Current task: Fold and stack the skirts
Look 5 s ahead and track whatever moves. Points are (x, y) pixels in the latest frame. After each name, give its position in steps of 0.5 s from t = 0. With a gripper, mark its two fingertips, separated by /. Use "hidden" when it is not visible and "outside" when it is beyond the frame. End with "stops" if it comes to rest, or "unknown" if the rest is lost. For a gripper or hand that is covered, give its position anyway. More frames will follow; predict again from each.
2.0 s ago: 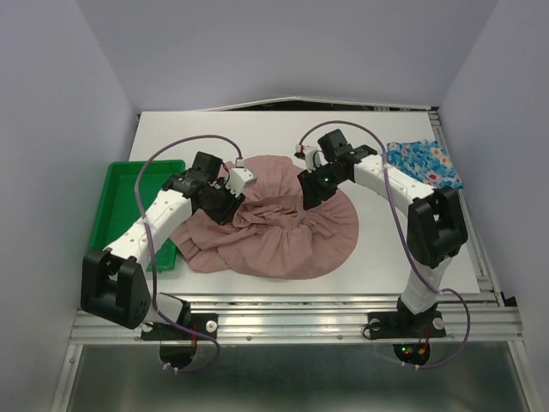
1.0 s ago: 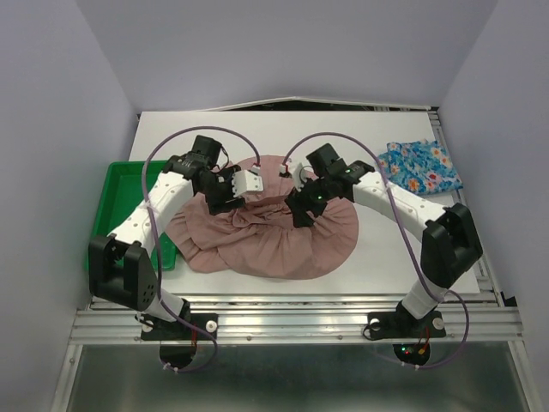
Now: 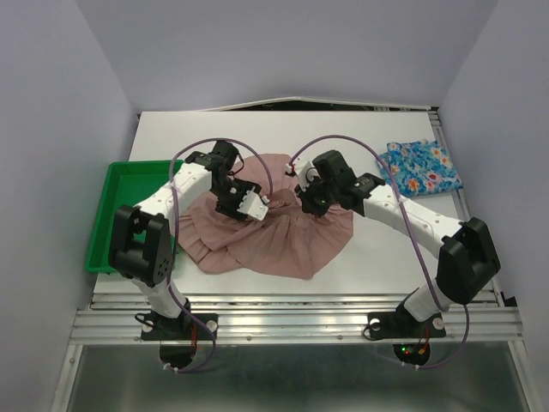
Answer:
pink ruffled skirt: (264, 219) (266, 220) (266, 217) (279, 161) (280, 171) (290, 127) (290, 104) (289, 129) (287, 137) (286, 165) (296, 179)
robot's left gripper: (248, 199)/(239, 215) (252, 205)/(247, 213) (238, 192)/(238, 192) (234, 115)/(234, 115) (235, 122)/(235, 122) (251, 75)/(251, 75) (254, 100)/(254, 100) (253, 145)/(253, 145) (246, 136)/(246, 136) (248, 190)/(250, 195) (245, 208)/(251, 228)
robot's right gripper: (303, 209)/(303, 209) (304, 211)/(304, 211) (313, 205)/(313, 205) (333, 130)/(333, 130) (336, 112)/(336, 112) (343, 64)/(343, 64) (338, 82)/(338, 82) (332, 131)/(332, 131) (335, 126)/(335, 126) (337, 182)/(339, 178) (342, 211)/(347, 185)

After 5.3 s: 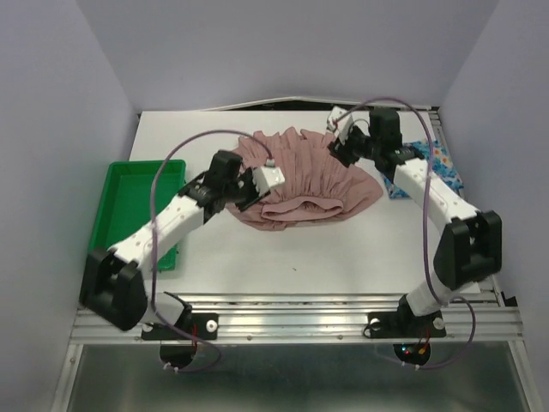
pink ruffled skirt: (297, 179) (297, 179) (297, 179) (297, 177) (293, 192) (293, 201) (295, 206) (296, 207) (294, 211) (285, 219) (285, 217)
robot's left gripper: (257, 192)/(260, 199) (279, 197)/(284, 208) (265, 209)/(271, 220) (262, 199)/(262, 199) (247, 215)/(247, 215) (256, 241)/(255, 247) (272, 220)/(274, 234) (255, 200)/(256, 201) (255, 236)/(255, 236) (290, 235)/(293, 246) (237, 232)/(242, 251)
robot's right gripper: (330, 154)/(338, 141) (322, 199)/(330, 189) (334, 215)/(341, 205) (342, 194)/(342, 194) (346, 218)/(346, 218) (341, 240)/(341, 237) (343, 230)/(344, 213) (325, 199)/(330, 194) (327, 204)/(332, 199) (311, 174)/(324, 157) (315, 215)/(322, 192)

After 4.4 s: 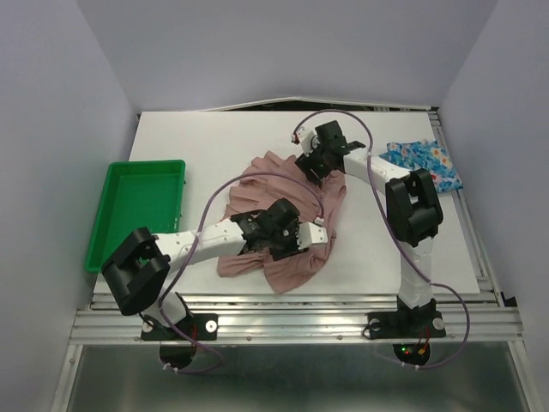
robot's left gripper: (291, 246)/(292, 255) (243, 220)/(249, 239) (227, 252)/(230, 270) (228, 247)/(229, 269) (234, 251)/(234, 251) (220, 231)/(220, 231) (227, 186)/(227, 186) (263, 139)/(263, 139) (264, 162)/(269, 170) (252, 143)/(263, 154) (281, 228)/(287, 242)
robot's right gripper: (310, 178)/(321, 165) (320, 187)/(331, 162) (322, 260)/(323, 236) (327, 268)/(326, 248) (321, 245)/(321, 245) (317, 244)/(317, 244) (317, 229)/(317, 229) (334, 213)/(334, 213) (334, 236)/(334, 236) (334, 239)/(335, 239) (333, 242)/(333, 242)

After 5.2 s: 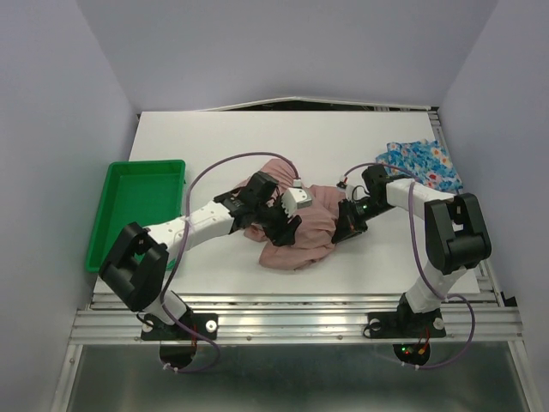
robot's left gripper: (289, 230)/(295, 243) (291, 238)/(298, 249) (290, 244)/(298, 253) (293, 232)/(293, 232) (282, 202)/(282, 202) (286, 174)/(286, 174) (286, 155)/(288, 158) (269, 208)/(274, 220) (281, 229)/(286, 236) (288, 192)/(288, 192) (271, 201)/(278, 215)
robot's right gripper: (333, 242)/(333, 242) (333, 242)/(333, 242) (333, 242)/(333, 242) (333, 242)/(334, 242) (332, 242)/(336, 242) (334, 242)/(334, 242) (334, 242)/(334, 242) (334, 239)/(343, 238) (339, 226)/(351, 225) (338, 229)/(338, 229) (336, 236)/(336, 236)

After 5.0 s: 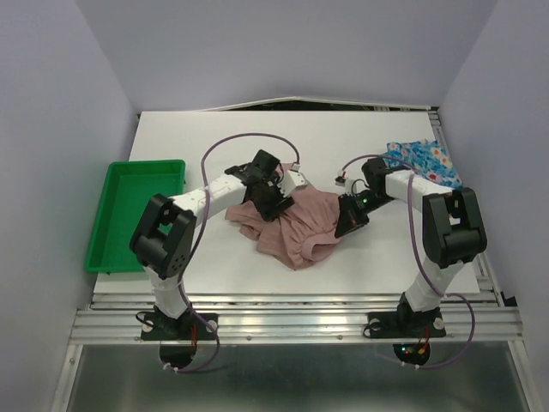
pink ruffled skirt: (287, 216) (284, 221) (286, 218) (286, 218) (287, 222) (292, 231) (298, 243) (297, 250) (296, 246) (295, 245) (293, 242)
robot's left gripper: (268, 201)/(276, 217) (292, 214)/(296, 246) (301, 260)/(298, 288) (302, 251)/(301, 271) (300, 260)/(300, 260) (306, 257)/(306, 257) (306, 267)/(306, 267) (298, 229)/(298, 229) (287, 224)/(287, 224) (284, 230)/(284, 230) (278, 207)/(284, 219)
robot's right gripper: (335, 237)/(336, 237) (323, 249)/(333, 250) (332, 198)/(341, 199) (294, 206)/(301, 204) (286, 231)/(291, 230) (291, 229)/(298, 227) (275, 201)/(280, 199) (281, 224)/(282, 224) (281, 225)/(283, 225) (279, 202)/(289, 202) (332, 168)/(346, 173)

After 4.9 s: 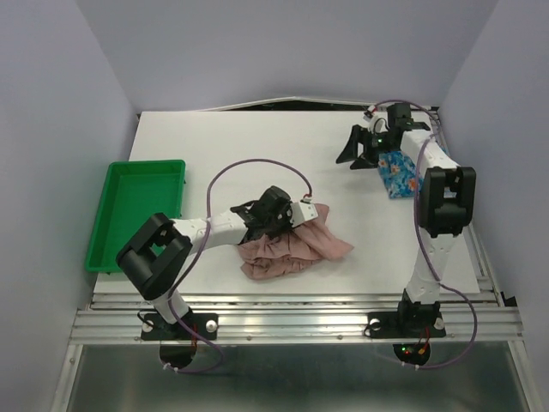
pink ruffled skirt: (293, 243) (292, 238) (292, 238) (293, 238) (293, 232) (298, 223) (309, 214) (320, 205) (331, 196) (376, 178) (398, 169)
robot's left gripper: (280, 219)/(282, 227) (281, 194)/(292, 209) (249, 235)/(270, 236) (252, 251)/(273, 242) (259, 237)/(276, 230) (277, 225)/(278, 225) (280, 224)/(281, 224) (282, 222)/(287, 221) (267, 198)/(284, 201) (269, 194)/(289, 204) (273, 197)/(291, 207)
robot's right gripper: (334, 162)/(347, 167) (327, 205)/(341, 213) (323, 228)/(339, 233) (308, 235)/(328, 239) (305, 232)/(321, 237) (311, 221)/(330, 228) (306, 215)/(322, 225) (315, 215)/(315, 215) (347, 184)/(348, 183) (391, 158)/(392, 158) (421, 145)/(422, 145)

